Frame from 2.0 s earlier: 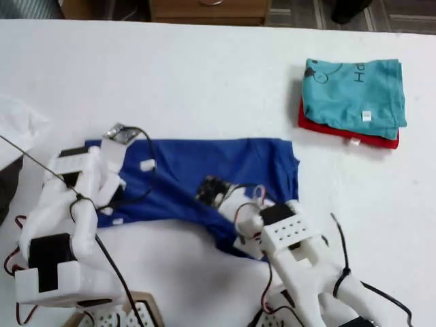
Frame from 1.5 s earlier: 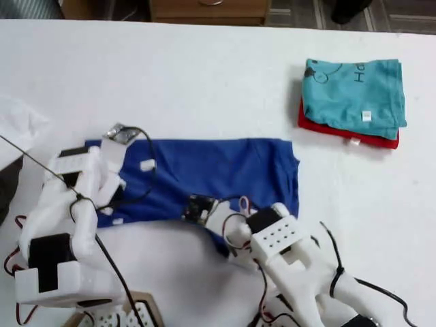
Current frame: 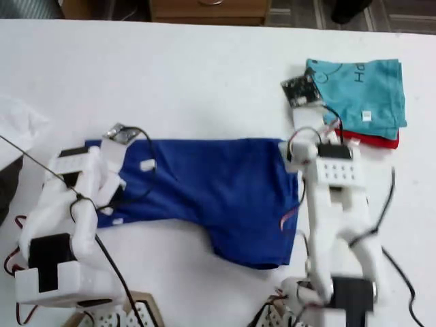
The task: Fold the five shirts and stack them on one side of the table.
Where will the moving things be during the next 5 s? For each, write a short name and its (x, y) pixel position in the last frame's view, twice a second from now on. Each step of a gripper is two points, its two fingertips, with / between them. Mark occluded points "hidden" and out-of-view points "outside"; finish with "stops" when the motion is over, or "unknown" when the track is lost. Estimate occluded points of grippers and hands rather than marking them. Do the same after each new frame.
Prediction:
right gripper: (292, 163)/(302, 161) (285, 157)/(294, 155) (279, 153)/(288, 150) (280, 152)/(289, 149) (282, 150)/(290, 147) (281, 149)/(289, 147) (284, 142)/(293, 139) (281, 143)/(290, 141) (276, 148)/(284, 146) stops

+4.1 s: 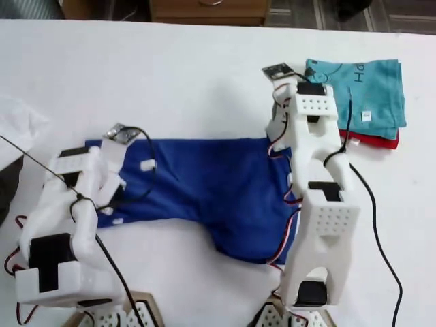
right gripper: (275, 149)/(283, 146) (276, 148)/(284, 145) (276, 147)/(284, 145) (278, 146)/(286, 143) (284, 142)/(292, 139) (291, 137)/(299, 135) (291, 141)/(299, 139) (274, 176)/(282, 172) (254, 226)/(261, 217) (248, 246)/(253, 232) (245, 249)/(249, 234)

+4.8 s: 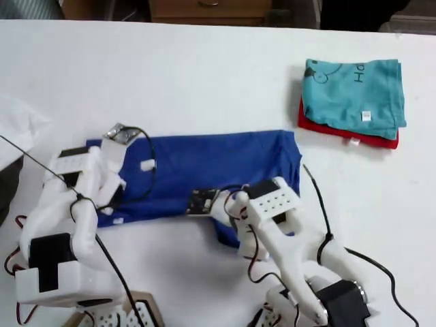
blue shirt: (205, 184) (205, 185) (205, 185) (199, 180) (189, 174) (186, 172) stops
left gripper: (111, 206)/(101, 204) (111, 206)/(101, 204) (111, 206)/(101, 204) (111, 206)/(101, 204) (111, 206)/(101, 204) (111, 206)/(101, 204) (111, 206)/(101, 204) (111, 206)/(101, 204) (111, 206)/(101, 204) (112, 204)/(100, 201) (113, 198)/(99, 195)
right gripper: (245, 251)/(249, 234) (246, 246)/(249, 234) (246, 242)/(249, 234) (250, 215)/(254, 209) (251, 178)/(255, 172) (249, 153)/(255, 148) (251, 145)/(260, 138) (242, 164)/(253, 157) (223, 167)/(232, 161) (225, 153)/(234, 146) (252, 156)/(261, 150)

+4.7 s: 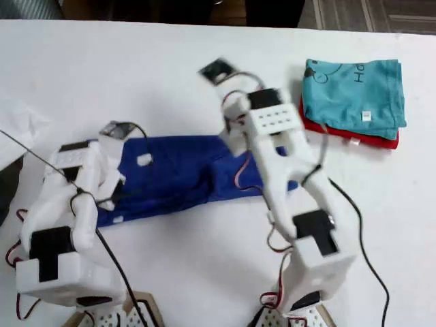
blue shirt: (186, 172) (186, 172) (186, 172) (186, 172) (154, 178) (141, 181) (159, 179) (182, 174) (189, 171) (191, 169) (191, 168)
left gripper: (113, 202)/(99, 199) (112, 195)/(100, 193) (112, 188)/(101, 187) (111, 182)/(102, 181) (69, 185)/(62, 187) (58, 183)/(52, 184) (118, 175)/(112, 174) (177, 165)/(171, 162) (207, 159)/(201, 156) (228, 152)/(214, 145) (225, 142)/(206, 133)
right gripper: (232, 147)/(240, 141) (265, 161)/(275, 156) (299, 176)/(309, 172) (333, 190)/(343, 187) (338, 210)/(348, 208) (340, 232)/(350, 232) (341, 237)/(350, 237) stops

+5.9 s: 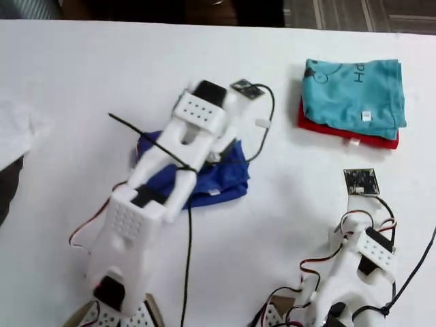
blue shirt: (191, 168) (192, 168) (192, 168) (202, 174) (203, 174) (202, 173) (198, 172) stops
left gripper: (219, 162)/(209, 155) (238, 193)/(230, 185) (230, 184)/(221, 176) (253, 207)/(246, 198) (211, 170)/(203, 164) (173, 173)/(165, 169) (160, 177)/(151, 174) (128, 177)/(118, 175) (100, 178)/(90, 177) (91, 185)/(81, 184) (87, 187)/(77, 187)
right gripper: (341, 237)/(350, 237) (341, 237)/(350, 237) (341, 237)/(350, 237) (341, 237)/(350, 237) (341, 237)/(350, 237) (340, 237)/(350, 237) (327, 229)/(339, 228) (271, 190)/(289, 187) (224, 160)/(247, 154) (214, 166)/(240, 157) (215, 169)/(232, 162)

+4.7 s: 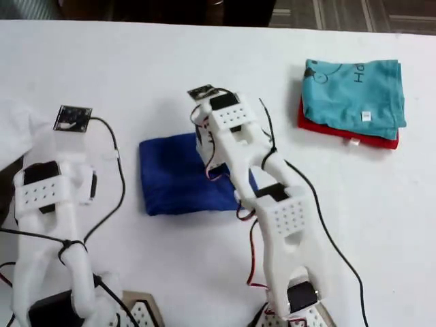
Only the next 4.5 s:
blue shirt: (198, 172) (198, 172) (256, 143) (314, 114) (350, 96) (354, 96) (357, 96) stops
left gripper: (87, 187)/(77, 187) (87, 187)/(77, 187) (87, 187)/(77, 187) (87, 187)/(77, 187) (87, 187)/(77, 187) (87, 187)/(77, 187) (87, 187)/(77, 187) (16, 181)/(6, 184) outside outside
right gripper: (211, 168)/(238, 157) (219, 170)/(229, 165) (278, 142)/(288, 139) (338, 115)/(346, 112) (378, 98)/(388, 97) (389, 96)/(403, 96) (401, 95)/(418, 96) (376, 76)/(399, 77) (413, 82)/(434, 84) (356, 168)/(378, 167)

